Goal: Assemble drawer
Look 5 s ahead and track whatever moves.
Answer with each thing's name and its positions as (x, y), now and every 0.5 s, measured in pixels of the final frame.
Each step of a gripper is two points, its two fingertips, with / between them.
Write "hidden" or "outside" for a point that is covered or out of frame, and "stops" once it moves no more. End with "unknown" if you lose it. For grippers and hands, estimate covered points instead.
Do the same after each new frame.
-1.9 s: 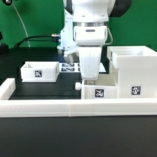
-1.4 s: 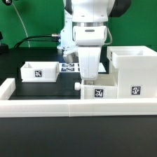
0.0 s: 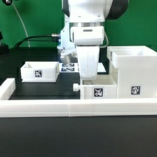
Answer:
gripper: (87, 87)/(87, 86) (88, 87)/(88, 86) (87, 87)/(87, 86) (87, 87)/(86, 86) (87, 87)/(86, 86) (89, 87)/(89, 86) (90, 87)/(90, 86) (84, 87)/(84, 86) (85, 87)/(85, 86) (87, 86)/(87, 86) (87, 86)/(86, 86)

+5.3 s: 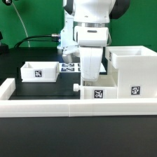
white drawer with round knob: (97, 89) (99, 89) (101, 89) (104, 90) (104, 90) (104, 90) (104, 90) (104, 90) (109, 89) (124, 89) (126, 88)
gripper: (87, 86)/(87, 86) (89, 86)/(89, 85) (91, 86)/(91, 85) (91, 87)/(91, 85) (95, 86)/(93, 78) (85, 73)/(84, 66) (67, 78)/(66, 70) (61, 86)/(61, 77) (79, 90)/(79, 79) (94, 89)/(95, 78) (97, 89)/(98, 78)

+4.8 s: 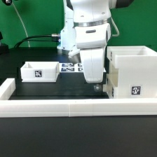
gripper: (98, 89)/(99, 78) (87, 89)/(89, 78) (67, 75)/(72, 66) (60, 66)/(66, 58) (51, 64)/(65, 58) (43, 59)/(64, 55) (43, 59)/(66, 56) (46, 67)/(66, 65) (46, 74)/(66, 72) (45, 74)/(62, 73) (53, 73)/(55, 73)

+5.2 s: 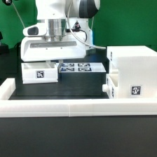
white drawer with round knob: (40, 73) (42, 68) (44, 64) (48, 64) (55, 66) (64, 67) (74, 68) (81, 70) (91, 71) (92, 71) (93, 72)
gripper: (53, 73)/(54, 73) (53, 73)/(55, 73) (58, 61)/(60, 61) (58, 62)/(59, 62) (58, 64)/(59, 64) (59, 64)/(59, 64) (73, 66)/(73, 66) (75, 68)/(75, 67) (83, 69)/(83, 69) (85, 69)/(85, 69) (86, 70)/(86, 70)

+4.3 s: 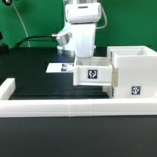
white drawer with round knob: (92, 71) (93, 72) (94, 73) (96, 72) (96, 72) (97, 72) (96, 73) (97, 73) stops
gripper: (85, 69)/(85, 69) (85, 70)/(85, 70) (86, 70)/(86, 70) (87, 70)/(87, 69) (88, 69)/(88, 68) (89, 70)/(89, 69) (88, 71)/(88, 70) (91, 70)/(91, 70) (90, 70)/(90, 70) stops

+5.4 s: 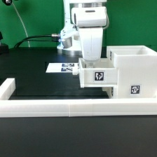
white drawer with round knob: (97, 73) (97, 73) (97, 73) (99, 72) (100, 72) (101, 72) (102, 73) (102, 73) (102, 73) (102, 73) (104, 72)
gripper: (88, 70)/(88, 70) (88, 70)/(88, 70) (89, 70)/(88, 70) (89, 71)/(88, 70) (88, 71)/(88, 70) (92, 70)/(92, 70) (94, 71)/(94, 70) (94, 68)/(92, 63) (85, 51)/(84, 46) (65, 54)/(63, 48) (67, 72)/(67, 63)

